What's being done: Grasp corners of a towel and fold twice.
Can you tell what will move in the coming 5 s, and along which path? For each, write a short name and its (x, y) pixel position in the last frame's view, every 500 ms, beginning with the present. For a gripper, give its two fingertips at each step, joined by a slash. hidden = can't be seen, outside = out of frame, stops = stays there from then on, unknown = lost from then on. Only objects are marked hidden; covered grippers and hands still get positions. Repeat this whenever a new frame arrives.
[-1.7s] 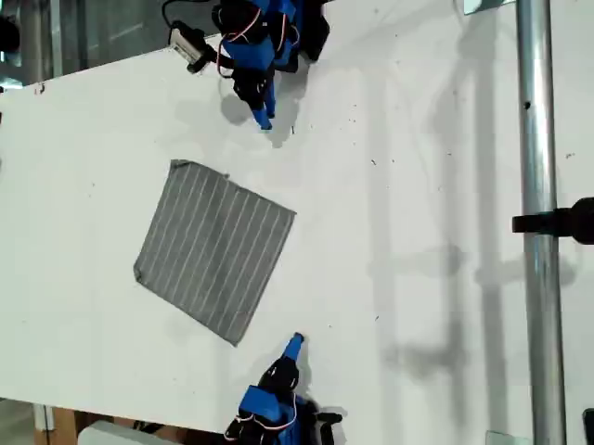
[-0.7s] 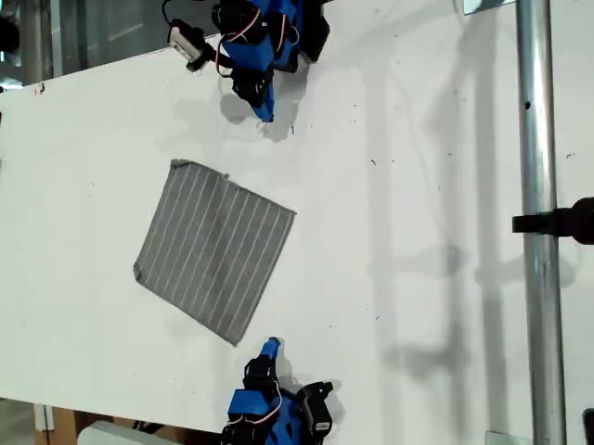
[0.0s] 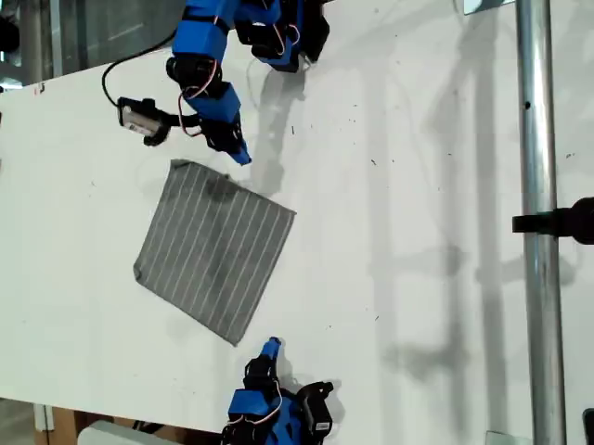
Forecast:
gray striped towel: (213, 248) (213, 248) (213, 248) (212, 248) (211, 247) (211, 247) (211, 246) (211, 244) (211, 244) (239, 242) (279, 244)
robot's left gripper: (276, 340)/(276, 340) (277, 340)/(277, 340) (278, 340)/(277, 340) (277, 340)/(277, 340) (257, 348)/(257, 348) (217, 347)/(221, 330) (224, 338)/(228, 316) (239, 331)/(242, 310) (234, 328)/(234, 327) (256, 323)/(256, 323) (315, 333)/(316, 333)
robot's right gripper: (243, 160)/(243, 160) (248, 216)/(237, 198) (270, 208)/(255, 185) (272, 206)/(266, 197) (272, 211)/(271, 210) (275, 212)/(275, 212) (276, 209)/(276, 209) (277, 210)/(277, 209) (277, 209)/(277, 209) (300, 205)/(300, 205) (339, 175)/(339, 174)

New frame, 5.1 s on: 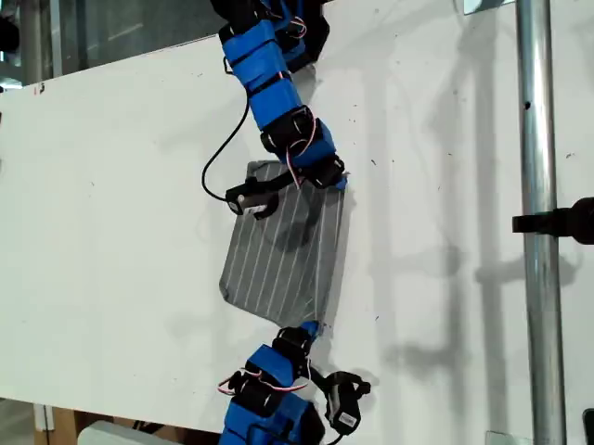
gray striped towel: (284, 245) (266, 245) (254, 240) (242, 235) (242, 236) (245, 237) (249, 237) (250, 233) (252, 222) (255, 216) (259, 212)
robot's left gripper: (315, 333)/(315, 333) (246, 315)/(246, 314) (193, 293)/(193, 292) (219, 294)/(219, 294) (241, 299)/(241, 299) (231, 313)/(233, 303) (244, 333)/(245, 327) (276, 339)/(277, 337) (280, 340)/(280, 338) (283, 338)/(283, 336) (285, 337)/(286, 335)
robot's right gripper: (338, 175)/(337, 174) (262, 178)/(262, 178) (205, 154)/(205, 154) (250, 164)/(250, 163) (266, 166)/(266, 164) (254, 129)/(254, 107) (256, 124)/(263, 99) (262, 168)/(268, 144) (254, 182)/(254, 181) (256, 118)/(257, 117) (235, 205)/(235, 204)

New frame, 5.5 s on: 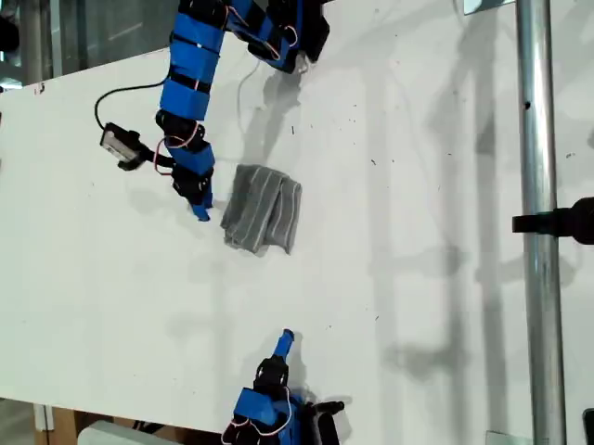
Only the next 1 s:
robot's right gripper: (202, 212)/(206, 204) (253, 134)/(253, 134) (278, 119)/(279, 115)

